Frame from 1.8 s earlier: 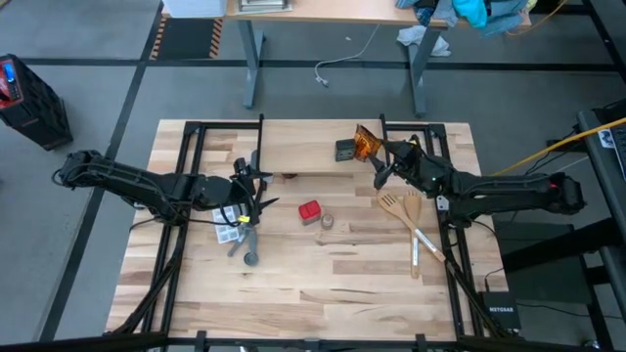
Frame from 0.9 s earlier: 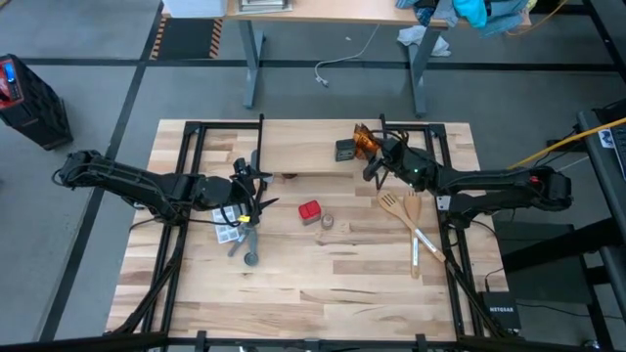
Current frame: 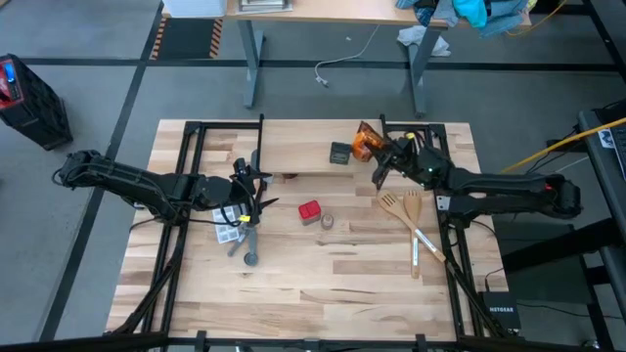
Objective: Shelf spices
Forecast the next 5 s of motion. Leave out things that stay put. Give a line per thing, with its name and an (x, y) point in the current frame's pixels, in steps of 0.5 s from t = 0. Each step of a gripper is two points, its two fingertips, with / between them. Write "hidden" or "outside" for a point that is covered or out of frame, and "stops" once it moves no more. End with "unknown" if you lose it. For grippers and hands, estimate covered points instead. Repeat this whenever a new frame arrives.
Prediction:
orange spice pouch: (367, 143) (368, 172) (364, 194) (358, 211) (350, 216) stops
robot's right gripper: (367, 142)/(369, 139) (368, 166)/(368, 163) (362, 202)/(363, 199) (355, 208)/(356, 205) (348, 213)/(350, 210) (345, 220)/(350, 210) (344, 220)/(351, 206) (353, 203)/(361, 189) (352, 168)/(361, 155) (351, 159)/(358, 146) (340, 160)/(346, 146)

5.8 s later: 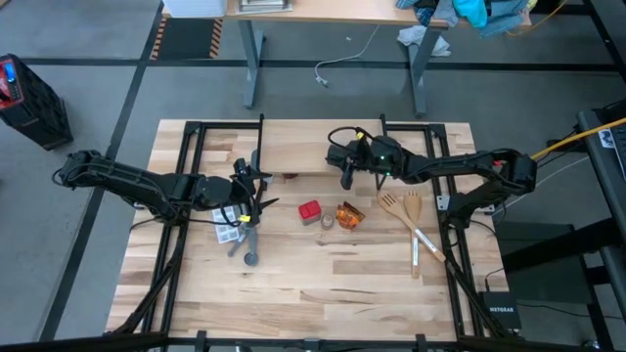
black spice tin: (337, 155) (330, 177) (326, 219) (327, 252) (322, 256) (322, 250) stops
robot's left gripper: (272, 176)/(279, 198) (272, 176)/(279, 198) (273, 176)/(278, 198) (274, 182)/(280, 203) (274, 183)/(280, 202) (274, 183)/(280, 202) (274, 183)/(280, 202) (274, 183)/(280, 203) (295, 195)/(300, 216) (314, 191)/(319, 211) (332, 191)/(335, 210)
robot's right gripper: (327, 157)/(329, 151) (315, 175)/(316, 168) (316, 229)/(316, 221) (317, 257)/(317, 249) (312, 260)/(313, 253) (312, 250)/(313, 243) (311, 255)/(313, 239) (310, 247)/(312, 230) (337, 222)/(340, 204) (354, 207)/(359, 190) (360, 201)/(365, 184)

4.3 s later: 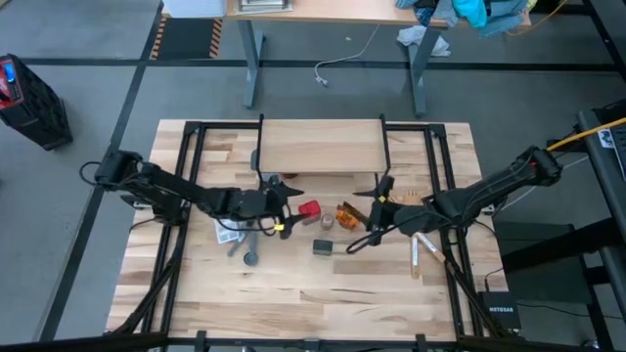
orange spice pouch: (349, 216) (349, 216) (349, 216) (349, 216) (349, 216) (349, 217) (353, 209) (358, 198) (342, 165) (316, 157) (298, 152)
robot's left gripper: (305, 194)/(311, 214) (325, 189)/(329, 208) (341, 195)/(343, 214) (350, 200)/(351, 218) (352, 208)/(352, 218) (352, 211)/(352, 211) (360, 201)/(360, 201) (366, 188)/(366, 188) (349, 153)/(349, 153) (318, 144)/(318, 144) (303, 138)/(303, 138)
robot's right gripper: (350, 211)/(354, 193) (358, 203)/(363, 186) (362, 199)/(367, 182) (363, 199)/(368, 182) (364, 194)/(370, 178) (367, 194)/(373, 178) (381, 191)/(388, 176) (387, 193)/(394, 178) (388, 204)/(393, 189) stops

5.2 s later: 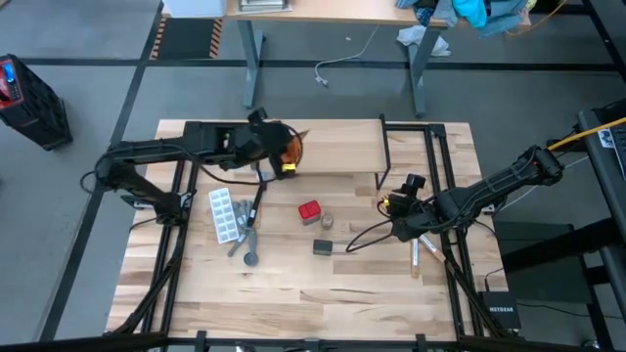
robot's left gripper: (292, 135)/(292, 135) (290, 144)/(290, 144) (289, 140)/(289, 140) (288, 141)/(288, 141) (286, 135)/(286, 135) (286, 136)/(286, 136) (286, 136)/(287, 139) (286, 126)/(290, 135) (283, 115)/(287, 126) (277, 158)/(278, 169) (287, 198)/(289, 206)
robot's right gripper: (389, 206)/(393, 191) (387, 207)/(392, 192) (386, 208)/(391, 192) (386, 208)/(390, 192) (377, 208)/(382, 192) stops

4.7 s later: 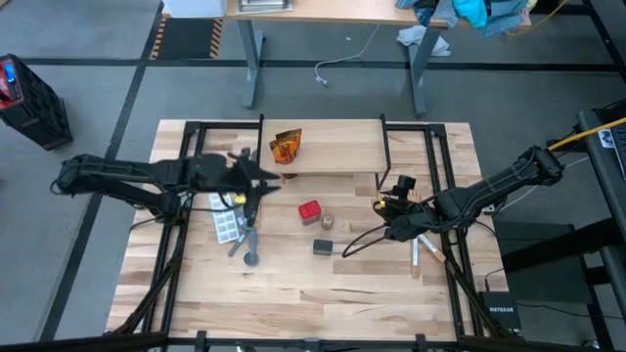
red-lidded spice container: (310, 212) (310, 212) (313, 212) (315, 211) (318, 211) (320, 208) (322, 198) stops
robot's left gripper: (279, 178)/(280, 187) (291, 206)/(293, 213) (298, 210)/(303, 220) (306, 211)/(312, 223) (311, 212)/(317, 224) (309, 202)/(316, 213) (306, 189)/(314, 200) stops

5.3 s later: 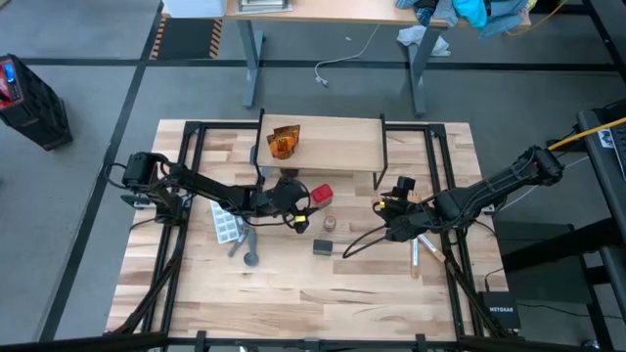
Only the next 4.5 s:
robot's left gripper: (311, 194)/(318, 207) (313, 193)/(320, 206) (313, 192)/(321, 203) (313, 193)/(321, 204) (313, 193)/(321, 204) (311, 191)/(321, 203) (309, 188)/(321, 203) (313, 189)/(327, 203) stops

